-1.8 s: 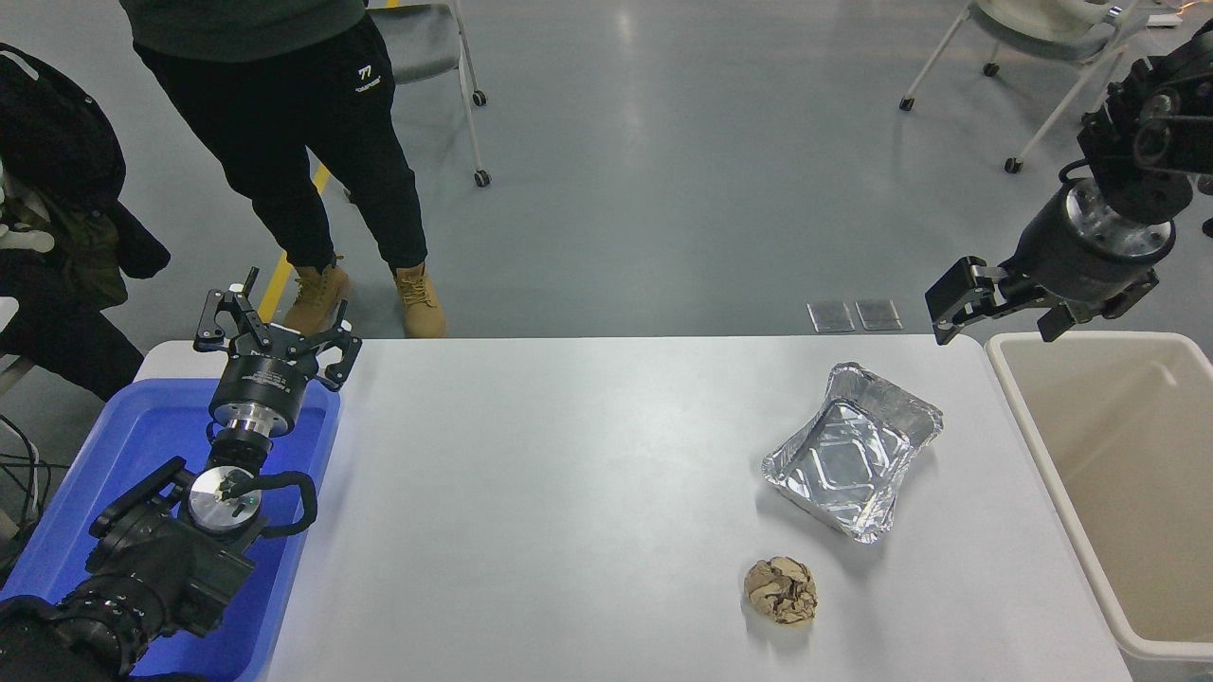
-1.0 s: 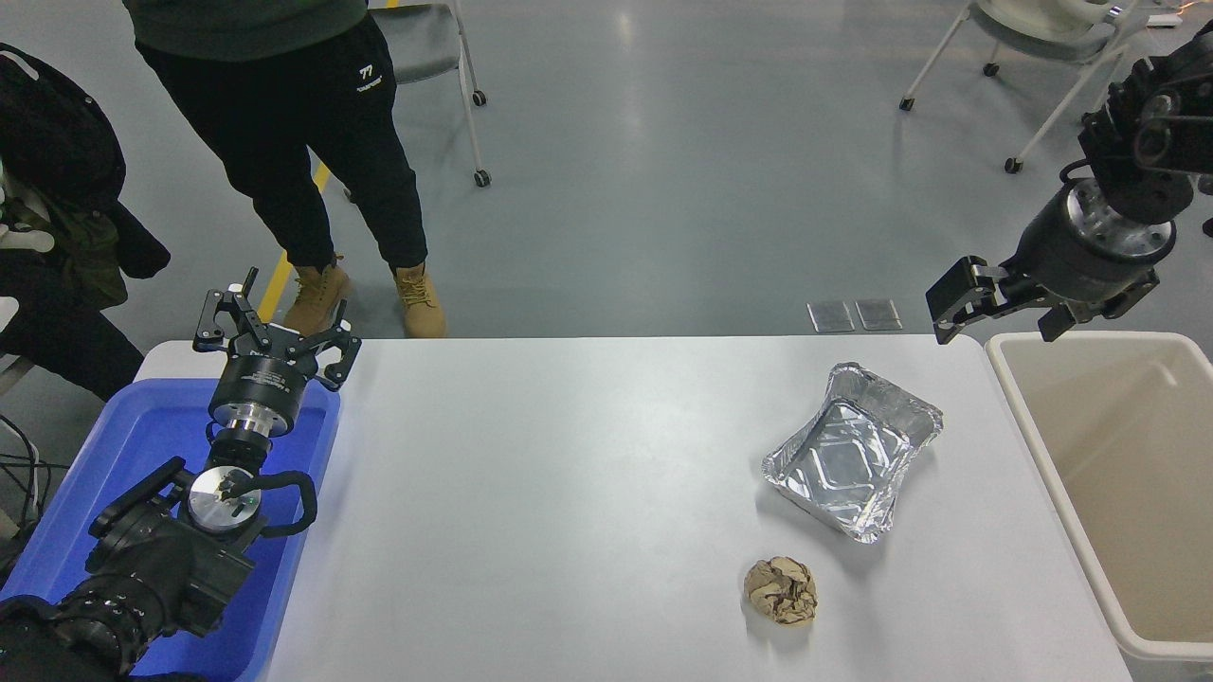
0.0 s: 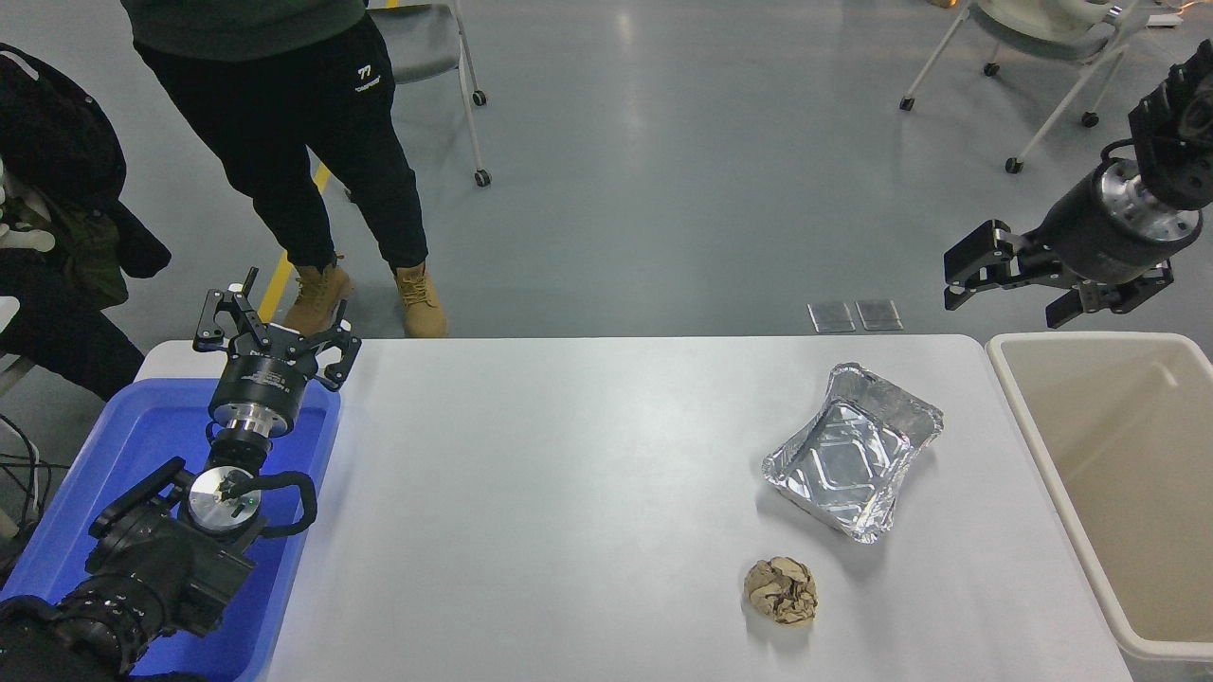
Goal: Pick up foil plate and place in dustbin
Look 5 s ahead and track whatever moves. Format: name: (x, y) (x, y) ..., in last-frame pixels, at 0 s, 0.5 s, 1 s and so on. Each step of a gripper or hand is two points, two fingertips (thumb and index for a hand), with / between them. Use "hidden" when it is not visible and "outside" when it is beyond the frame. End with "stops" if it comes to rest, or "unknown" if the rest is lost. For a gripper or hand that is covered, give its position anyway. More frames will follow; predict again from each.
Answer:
silver foil plate: (853, 451) (853, 451) (853, 451) (853, 451) (853, 451) (853, 451) (853, 451) (855, 453) (857, 455) (869, 433) (896, 391)
robot's right gripper: (956, 299)/(1051, 316) (952, 301)/(1044, 324) (940, 332)/(1032, 351) (905, 419)/(991, 433) (896, 421)/(973, 441) (884, 437)/(954, 460) (877, 453)/(933, 475) (894, 472)/(909, 477) (901, 478)/(901, 478) (903, 465)/(903, 465) (945, 420)/(945, 420)

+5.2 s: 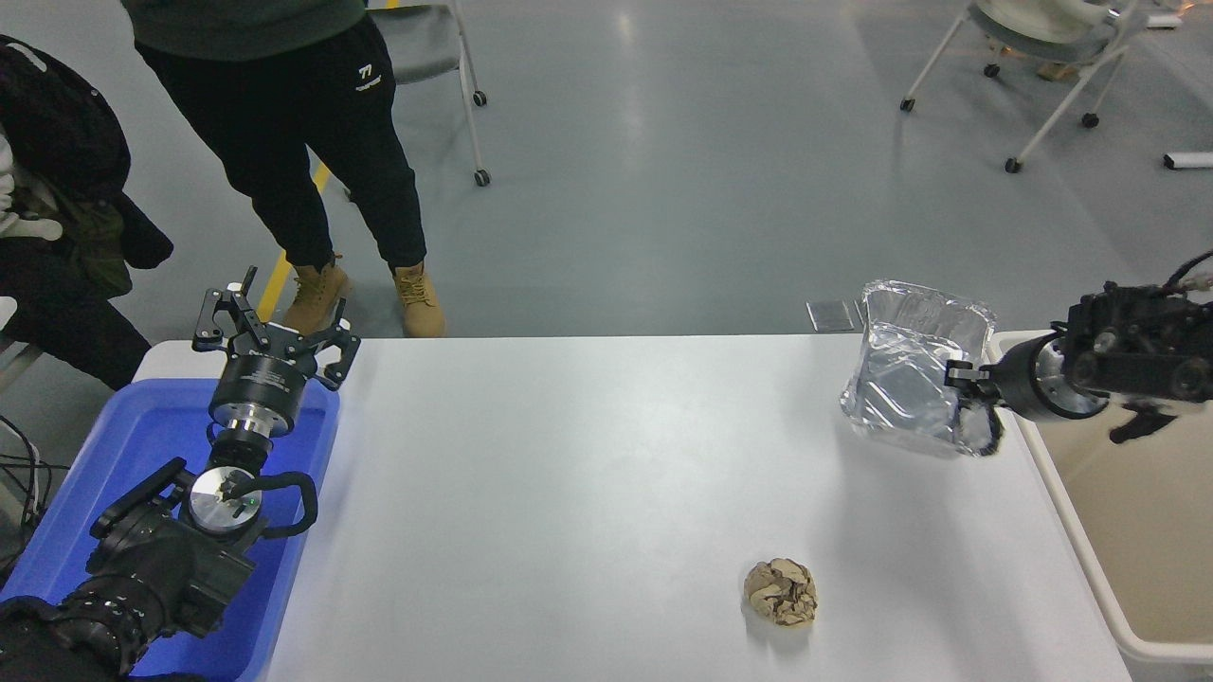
silver foil plate: (921, 368) (981, 276) (1034, 217) (1090, 217) (1187, 248) (1203, 345) (1189, 423) (1182, 444) (1113, 538) hidden hidden
robot's right gripper: (972, 394)/(972, 394) (1036, 305)/(1036, 305) (1088, 247)/(1088, 247) (1160, 246)/(1160, 246) outside outside outside outside outside outside (1097, 155)/(1175, 197)

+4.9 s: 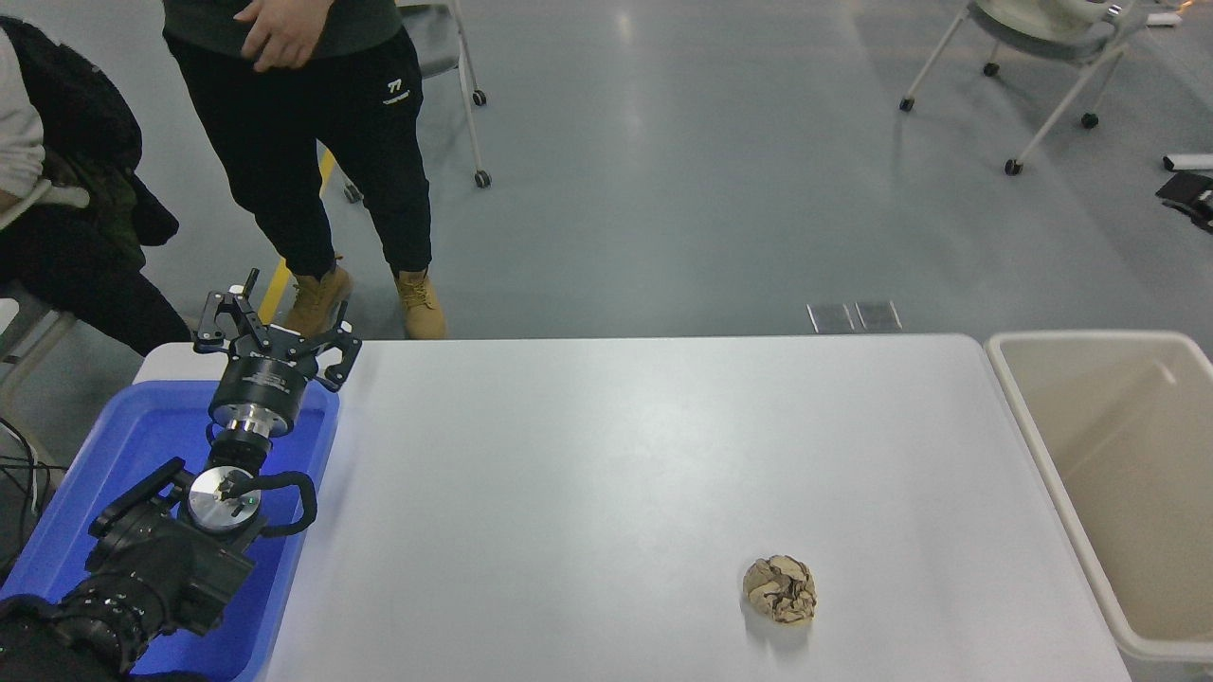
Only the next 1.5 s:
human hand: (237, 17)/(245, 55) (372, 71)/(386, 91) (370, 73)/(381, 93) (376, 48)/(388, 64)
robot's right gripper: (1171, 186)/outside (952, 204)/(1038, 224) (949, 314)/(1048, 320) (957, 344)/(1061, 349)

